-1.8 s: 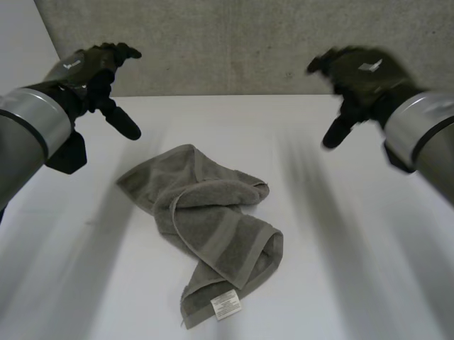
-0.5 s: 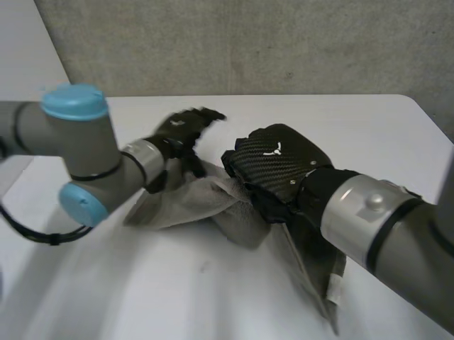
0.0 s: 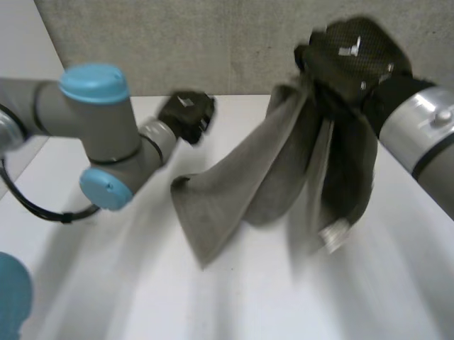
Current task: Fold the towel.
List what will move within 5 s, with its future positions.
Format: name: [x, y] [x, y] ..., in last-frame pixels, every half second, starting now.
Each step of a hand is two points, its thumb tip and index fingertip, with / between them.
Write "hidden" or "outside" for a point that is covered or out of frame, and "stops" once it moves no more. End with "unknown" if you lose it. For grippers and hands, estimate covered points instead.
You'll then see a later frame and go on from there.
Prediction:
gray towel: [284, 163] [293, 166] [305, 164] [305, 174] [303, 176] [303, 177] [290, 165] [270, 182] [263, 195] [252, 122] [242, 152]
left robot hand: [204, 130]/[213, 110] [173, 164]/[184, 110] [224, 181]/[241, 128] [189, 140]/[196, 129] [229, 168]/[239, 135] [254, 190]/[264, 160] [215, 164]/[225, 147] [183, 166]/[192, 148] [200, 178]/[208, 160] [186, 78]/[194, 51] [198, 159]/[214, 119]
right robot hand: [312, 86]/[300, 65] [299, 93]/[288, 73] [302, 82]/[285, 61] [305, 89]/[289, 70] [303, 95]/[287, 76] [304, 94]/[289, 77] [319, 83]/[306, 65] [331, 123]/[318, 105] [330, 150]/[318, 134] [341, 56]/[332, 39] [343, 143]/[332, 127]

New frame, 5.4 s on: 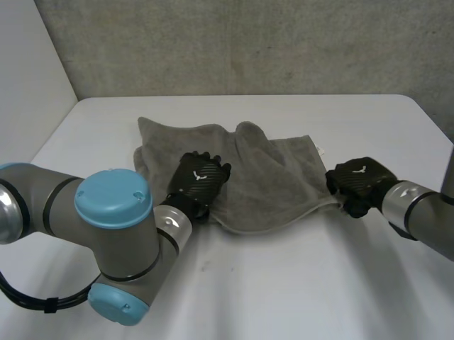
gray towel: [234, 174] [239, 176] [238, 181] [245, 174] [253, 176] [242, 109] [247, 115] [254, 171] [252, 169] [249, 177] [240, 208]
left robot hand: [206, 217]/[228, 169] [183, 226]/[200, 179] [184, 242]/[195, 203] [177, 189]/[183, 175] [156, 142]/[163, 128] [145, 83]/[152, 70] [153, 111]/[162, 96] [149, 194]/[161, 160] [132, 206]/[144, 168] [122, 196]/[131, 175] [104, 229]/[120, 211]
right robot hand: [344, 205]/[331, 190] [369, 198]/[359, 182] [367, 203]/[358, 189] [375, 179]/[363, 165] [364, 143]/[349, 127] [347, 91]/[337, 73] [354, 128]/[343, 110] [354, 186]/[342, 169] [359, 190]/[349, 173] [369, 204]/[354, 186] [384, 242]/[365, 225]

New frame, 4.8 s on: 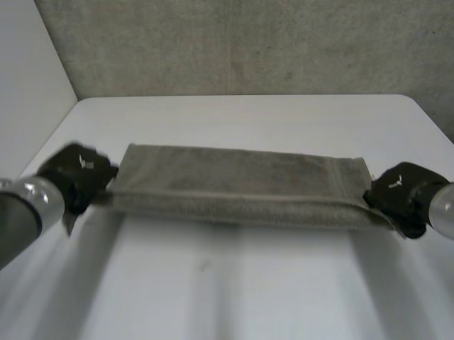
gray towel: [245, 188] [240, 213] [242, 202] [241, 196] [241, 193] [241, 194] [284, 203] [264, 205] [259, 205] [250, 209] [236, 208]
left robot hand: [101, 198]/[115, 176] [116, 216]/[130, 201] [133, 163]/[145, 144] [131, 137]/[153, 106] [131, 155]/[150, 105] [140, 180]/[144, 114] [147, 183]/[150, 113] [152, 183]/[155, 114] [179, 210]/[186, 146] [199, 232]/[209, 169] [141, 185]/[145, 116]
right robot hand: [387, 218]/[367, 198] [378, 229]/[362, 213] [376, 178]/[363, 152] [389, 140]/[376, 92] [391, 179]/[372, 123] [385, 220]/[374, 193] [421, 165]/[412, 146] [254, 213]/[238, 188] [275, 212]/[259, 187] [302, 178]/[286, 150] [204, 232]/[176, 195]

